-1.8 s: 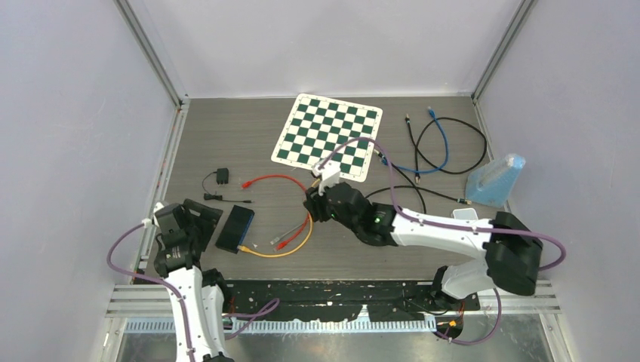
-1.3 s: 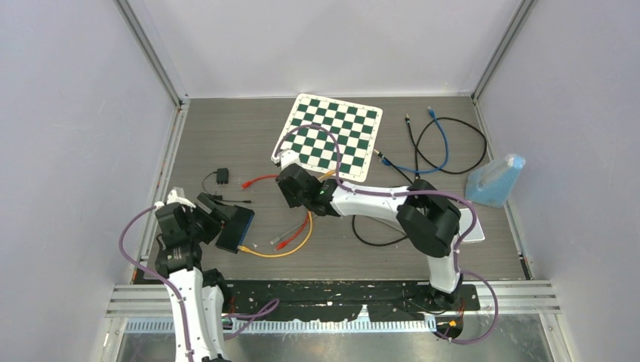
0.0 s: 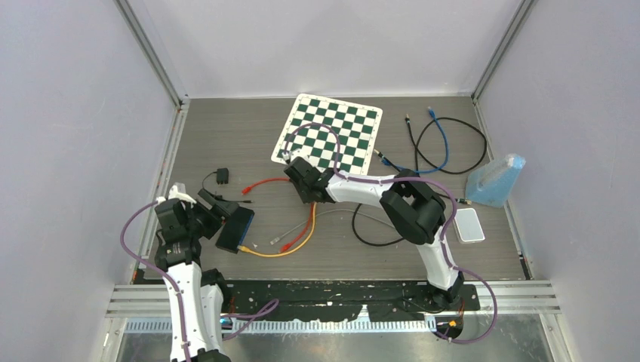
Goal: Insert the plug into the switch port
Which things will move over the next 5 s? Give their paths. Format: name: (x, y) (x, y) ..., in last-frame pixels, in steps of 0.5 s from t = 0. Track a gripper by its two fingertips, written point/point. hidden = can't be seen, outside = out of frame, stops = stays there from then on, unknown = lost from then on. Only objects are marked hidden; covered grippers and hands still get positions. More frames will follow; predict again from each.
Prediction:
red ethernet cable: (288, 207) (283, 183) (302, 199) (307, 204) (311, 195) (321, 182) (327, 174) (328, 179) (329, 189) (330, 196) (331, 201)
robot's left gripper: (224, 219)/(236, 204) (228, 211)/(238, 197) (233, 200)/(242, 187) (247, 195)/(256, 184) (259, 199)/(269, 192) (278, 220)/(287, 215) (285, 217)/(293, 214) (290, 215)/(292, 214) (294, 215)/(294, 214) stops
robot's right gripper: (309, 193)/(309, 193) (307, 170)/(307, 170) (325, 185)/(326, 185) (330, 191)/(331, 191) (336, 188)/(337, 188) (347, 182)/(348, 182) (351, 180)/(352, 180) (352, 181)/(352, 182) (355, 189)/(359, 190) (332, 201)/(342, 192) (300, 232)/(304, 216)

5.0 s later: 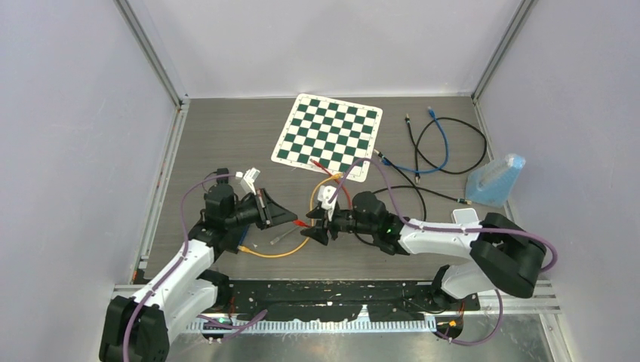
red ethernet cable: (331, 201) (331, 202) (332, 203) (333, 203) (315, 215) (306, 217) (302, 215) stops
robot's left gripper: (295, 216)/(296, 216) (294, 218)/(295, 218) (292, 218)/(296, 215) (236, 211)/(252, 198) (200, 239)/(208, 220) (210, 245)/(216, 230) (217, 243)/(221, 231) (219, 241)/(222, 230) (219, 240)/(223, 230) stops
robot's right gripper: (302, 231)/(307, 214) (297, 227)/(300, 219) (301, 224)/(302, 221) (297, 223)/(298, 220) (268, 234)/(270, 231) (265, 241)/(266, 238) (260, 241)/(261, 238) stops

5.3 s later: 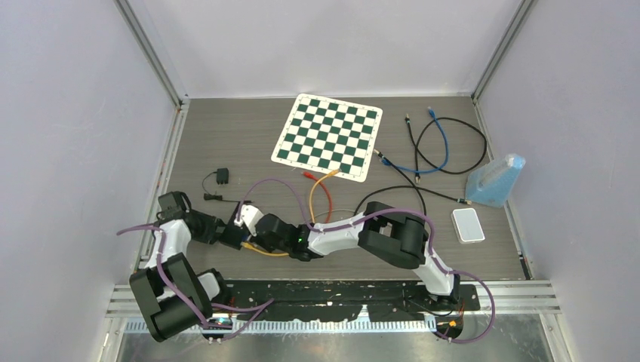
robot's left gripper: (223, 234)/(225, 226) (224, 232)/(226, 225) (225, 229)/(226, 225) (224, 223)/(224, 223) (222, 218)/(222, 218) (222, 217)/(222, 216) (221, 225)/(226, 212) (219, 234)/(229, 211) (213, 230)/(225, 210) (235, 212)/(252, 202) (243, 209)/(262, 204)
robot's right gripper: (257, 236)/(259, 233) (256, 235)/(258, 232) (254, 234)/(256, 232) (251, 231)/(253, 228) (247, 230)/(248, 227) (247, 228)/(248, 225) (252, 228)/(254, 225) (252, 229)/(254, 227) (255, 227)/(265, 217) (317, 205)/(330, 198) (385, 184)/(402, 181)

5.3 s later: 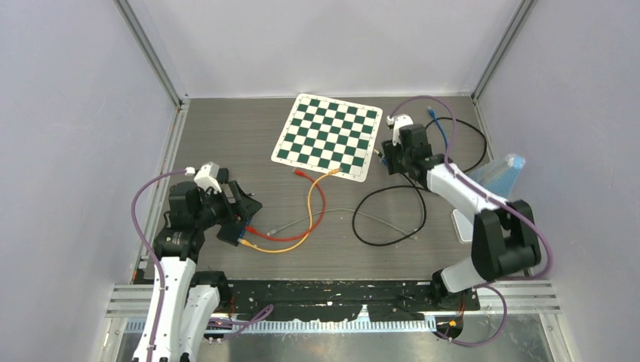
black ethernet cable: (404, 205) (404, 205) (404, 205) (404, 205) (402, 204) (402, 204) (402, 204) (402, 204) (405, 196) (397, 204) (387, 220)
robot's left gripper: (242, 208)/(261, 204) (243, 209)/(262, 205) (242, 209)/(261, 205) (241, 210)/(261, 205) (241, 210)/(261, 205) (245, 210)/(264, 206) (244, 210)/(263, 206) (244, 210)/(263, 206) (245, 210)/(264, 206) (261, 183)/(276, 181) (305, 155)/(318, 156)
robot's right gripper: (390, 165)/(405, 160) (380, 157)/(390, 151) (381, 157)/(389, 151) (383, 160)/(390, 155) (390, 156)/(390, 156) (388, 145)/(394, 140) (386, 158)/(392, 154) (387, 160)/(392, 156) (393, 150)/(394, 149) (383, 133)/(384, 131) (363, 155)/(364, 154)

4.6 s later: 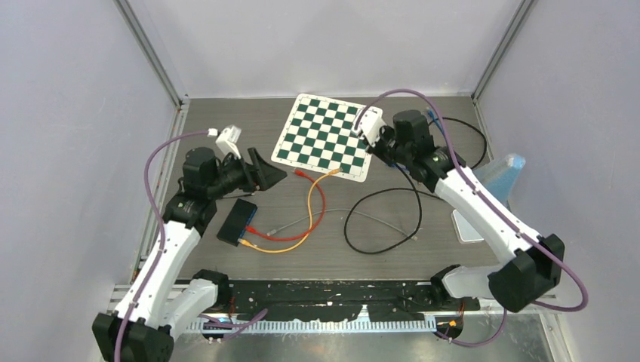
black ethernet cable: (394, 209) (385, 222) (381, 226) stops
robot's left gripper: (271, 173)/(286, 172) (315, 152)/(327, 153) (335, 153)/(345, 154) (341, 156)/(350, 158) (347, 159)/(352, 159) (345, 169)/(345, 170) (346, 175)/(347, 176) (346, 176)/(346, 177) (346, 177)/(346, 179) (346, 178)/(346, 180) (343, 173)/(346, 183)
robot's right gripper: (376, 145)/(377, 143) (360, 162)/(361, 161) (358, 165)/(359, 164) (357, 166)/(358, 165) (356, 168)/(357, 167) (354, 176)/(362, 160) (353, 186)/(356, 171) (352, 186)/(352, 183) (352, 188)/(353, 179) (353, 186)/(353, 181) (354, 183)/(354, 182)

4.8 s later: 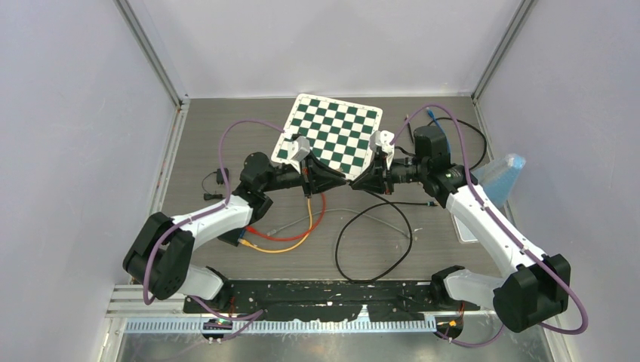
black ethernet cable: (379, 229) (378, 225) (364, 229) (341, 244) (327, 251) (323, 252) stops
robot's left gripper: (346, 178)/(346, 180) (315, 158)/(328, 172) (221, 177)/(240, 167) (222, 203)/(234, 192) (222, 212)/(229, 203) (225, 213)/(227, 211) stops
robot's right gripper: (353, 184)/(353, 183) (360, 167)/(361, 166) (329, 177)/(329, 176) (286, 206)/(286, 205) (267, 216)/(267, 214) (264, 222)/(265, 221) stops

